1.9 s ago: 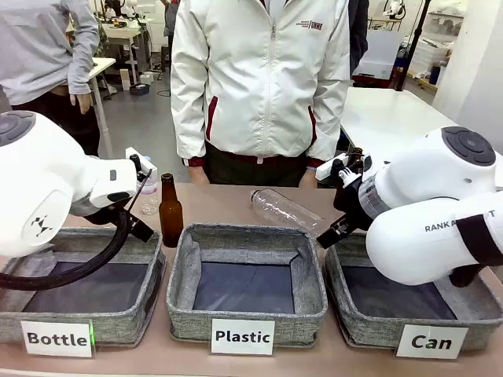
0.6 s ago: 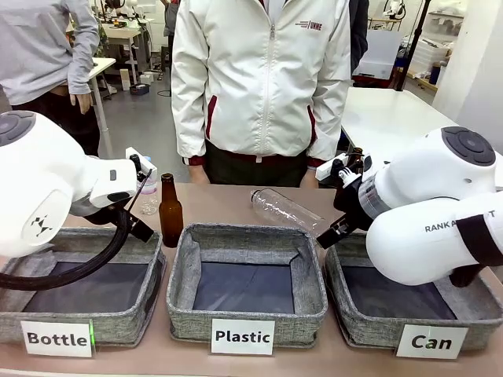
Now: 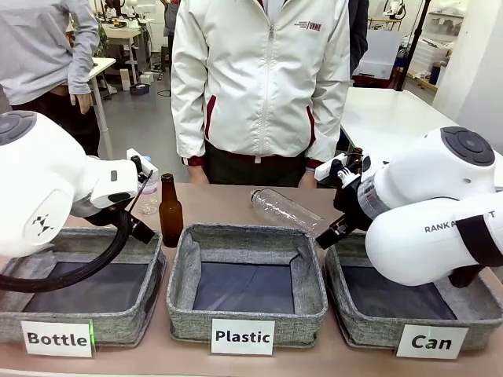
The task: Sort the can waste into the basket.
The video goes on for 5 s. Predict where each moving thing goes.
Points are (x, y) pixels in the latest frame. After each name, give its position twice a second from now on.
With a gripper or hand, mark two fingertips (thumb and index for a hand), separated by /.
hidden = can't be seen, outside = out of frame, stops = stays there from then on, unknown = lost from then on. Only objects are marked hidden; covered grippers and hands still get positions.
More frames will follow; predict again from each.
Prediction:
brown glass bottle: (347, 181) (347, 181) (347, 181) (347, 181) (347, 181) (348, 181) (296, 155) (242, 132) (152, 136) (79, 248) (85, 268)
hand on the left: (207, 187)/(202, 196) (208, 187)/(202, 196) (208, 187)/(203, 196) (209, 187)/(203, 196) (207, 187)/(201, 196) (210, 186)/(204, 196) (241, 143)/(234, 166) (241, 126)/(234, 146) (173, 133)/(149, 151) (102, 222)/(62, 234) (90, 201)/(63, 218)
hand on the right: (301, 189)/(307, 199) (301, 189)/(307, 199) (302, 189)/(307, 199) (303, 189)/(309, 199) (317, 180)/(340, 180) (340, 184)/(356, 200) (287, 149)/(291, 170) (257, 132)/(256, 163) (281, 167)/(287, 177) (298, 187)/(303, 195) (294, 186)/(300, 195)
robot's left gripper: (151, 241)/(123, 223) (143, 218)/(114, 206) outside outside outside outside outside (6, 153)/outside (7, 150)/outside outside outside
robot's right gripper: (343, 223)/(317, 242) (370, 214)/(343, 226) outside outside outside stops

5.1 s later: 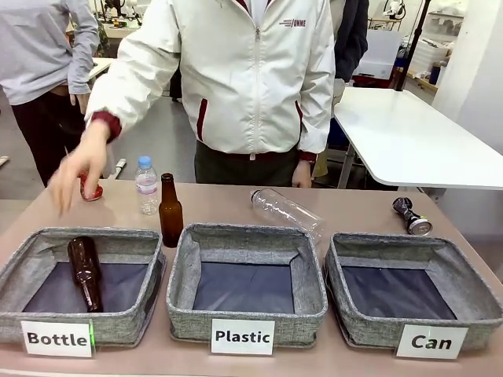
small water bottle with blue cap: (146, 186) (146, 186) (146, 186) (146, 186) (146, 186) (146, 186) (155, 182) (176, 170) (198, 159) (229, 184) (259, 303)
hand on the left: (87, 196)/(63, 214) (130, 191)/(115, 205) (174, 186)/(167, 196) (182, 185)/(177, 194) (180, 186)/(175, 195) (165, 174)/(158, 173) (161, 160)/(149, 153) (185, 155)/(169, 161) (209, 149)/(189, 170) (234, 171)/(217, 202) (259, 185)/(242, 232)
hand on the right: (293, 186)/(299, 195) (285, 187)/(291, 195) (276, 187)/(282, 196) (276, 188)/(282, 197) (279, 188)/(286, 197) (283, 187)/(290, 196) (287, 186)/(293, 195) (290, 187)/(296, 196) (293, 188)/(298, 196) (295, 187)/(300, 196) (297, 187)/(303, 196)
robot's left gripper: outside outside outside (41, 155)/(32, 154) (53, 160)/(46, 146) (54, 186)/(48, 171) (59, 188)/(54, 173) (70, 184)/(63, 171) outside outside (41, 187)/(43, 169)

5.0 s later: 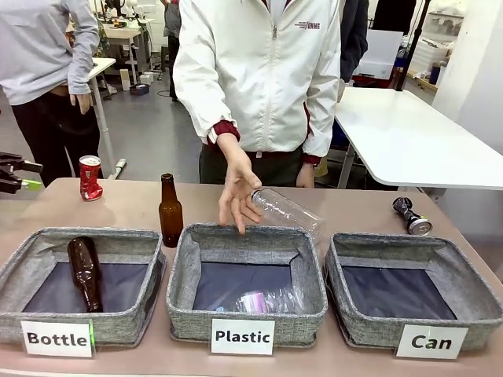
large clear plastic bottle: (288, 214) (288, 214) (288, 214) (288, 214) (288, 214) (288, 214) (288, 214) (288, 214) (288, 214) (269, 191) (258, 185)
crushed red can: (90, 178) (90, 178) (90, 178) (90, 178) (90, 178) (90, 179) (86, 178) (72, 165) hidden hidden (15, 177)
hand on the left: (259, 185)/(242, 232) (259, 174)/(249, 214) (227, 162)/(231, 179) (188, 184)/(183, 193) (177, 184)/(173, 193) (176, 185)/(171, 194) (177, 186)/(172, 195) (191, 186)/(186, 195) (196, 185)/(190, 194) stops
hand on the right: (297, 187)/(303, 196) (296, 188)/(301, 196) (291, 188)/(296, 197) (280, 188)/(286, 197) (273, 187)/(279, 196) (272, 187)/(278, 197) (275, 181)/(280, 190) (277, 167)/(275, 178) (276, 194)/(268, 208) (269, 173)/(254, 202) (269, 168)/(243, 201)
robot's left gripper: (41, 187)/(43, 169) (67, 191)/(67, 175) (83, 191)/(80, 176) (92, 192)/(89, 178) (103, 187)/(101, 178) (105, 179)/(104, 175) (105, 180)/(105, 178) (81, 157)/(81, 157) (5, 192)/(5, 192) (5, 206)/(5, 206) (14, 200)/(14, 200)

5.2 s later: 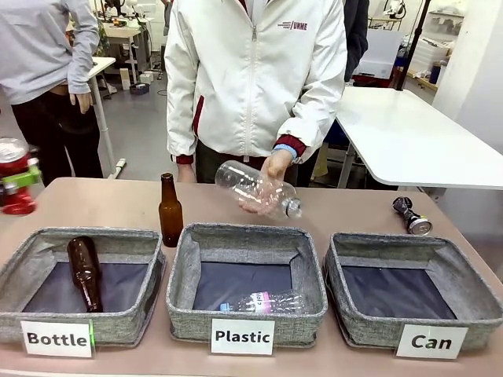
brown glass bottle: (171, 214) (171, 214) (171, 214) (171, 214) (171, 214) (171, 214) (171, 214) (171, 214) (171, 214) (174, 210) (195, 188)
small water bottle with blue cap: (263, 304) (263, 304) (239, 309) stops
large clear plastic bottle: (257, 189) (256, 247) (248, 285) stops
crushed red can: (15, 177) (147, 194) (85, 178) (153, 179) (222, 179) (354, 203) (400, 226) (408, 239) (411, 264) (411, 286) (412, 284)
hand on the left: (195, 185)/(189, 194) (195, 185)/(189, 194) (196, 185)/(191, 194) outside outside outside outside outside (194, 187)/(172, 200) (183, 201)/(158, 222) (205, 177)/(192, 206)
hand on the right: (272, 174)/(240, 204) (286, 188)/(277, 237) (296, 173)/(275, 217) (290, 180)/(282, 207) (284, 188)/(289, 196) outside outside outside outside outside outside
robot's left gripper: (53, 181)/(53, 181) (178, 204)/(178, 204) (119, 187)/(119, 187) (130, 198)/(130, 198) (252, 189)/(252, 189) (390, 205)/(390, 205) (437, 233)/(437, 233) (425, 254)/(427, 227) (426, 260)/(428, 228) (421, 253)/(423, 215) (382, 215)/(382, 182)

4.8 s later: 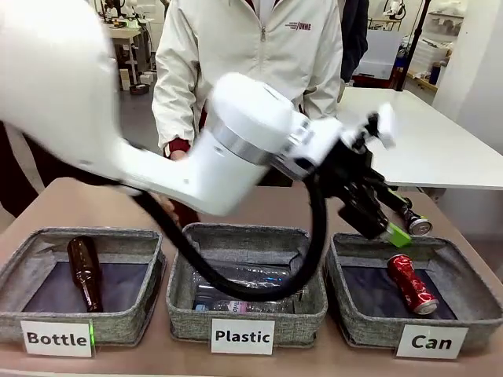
brown glass bottle: (180, 205) (206, 172) (217, 152) (199, 171) (135, 221) (132, 265) (131, 274) stops
hand on the left: (191, 192)/(176, 222) (217, 161)/(203, 189) (229, 143)/(211, 170) (196, 154)/(188, 181) (149, 192)/(134, 209) (145, 250)/(121, 262) (178, 201)/(166, 209) (199, 174)/(191, 181) (184, 184)/(178, 193) (181, 185)/(175, 194) (177, 186)/(172, 195)
hand on the right: outside outside (290, 188)/(296, 197) (289, 188)/(295, 198) (290, 188)/(296, 198) (291, 187)/(297, 197) (287, 187)/(292, 197) (276, 187)/(281, 197) (268, 187)/(274, 197) (271, 188)/(276, 197) (277, 188)/(282, 196)
robot's left gripper: (406, 240)/(405, 206) (282, 179)/(299, 156) outside/(11, 124) outside outside outside outside outside outside outside outside
robot's right gripper: outside outside (499, 183)/outside (444, 167)/(462, 131) (460, 168)/(478, 134) (460, 169)/(477, 134) (460, 169)/(477, 134) (459, 169)/(477, 134) (459, 169)/(477, 134) (455, 173)/(459, 143) (452, 141)/(414, 132)

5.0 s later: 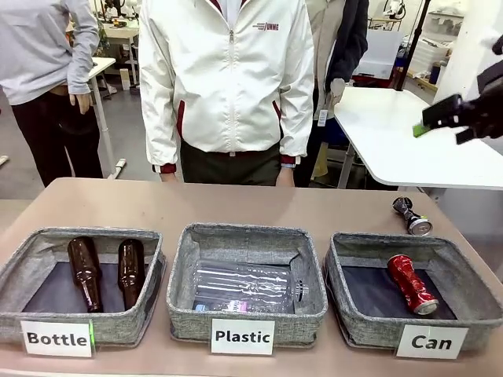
crushed black can: (412, 217) (412, 217) (412, 217) (412, 217) (412, 217) (410, 217) (406, 217) (406, 217) (422, 193) (450, 177) (461, 221)
hand on the left: (177, 186)/(172, 195) (196, 186)/(190, 195) (205, 185)/(199, 194) (200, 184)/(194, 193) (179, 184)/(173, 194) (177, 186)/(172, 195) (199, 187)/(193, 196) (211, 188)/(206, 196) (198, 187)/(192, 196) (192, 187)/(186, 196) (190, 187)/(185, 196)
hand on the right: (277, 188)/(282, 196) (288, 188)/(294, 198) (298, 189)/(303, 198) (292, 189)/(297, 198) (275, 187)/(281, 197) (281, 188)/(286, 197) (300, 190)/(305, 199) (314, 191)/(319, 200) (299, 190)/(304, 200) (294, 189)/(299, 199) (294, 190)/(299, 199)
robot's right gripper: (452, 141)/(414, 132) outside/(455, 171) outside/(451, 182) (448, 189)/(410, 189) (432, 210)/(398, 207) (421, 228)/(388, 225) (416, 227)/(393, 226) (414, 227)/(396, 226) (426, 206)/(408, 206) (456, 191)/(446, 201) (463, 234)/(473, 250)

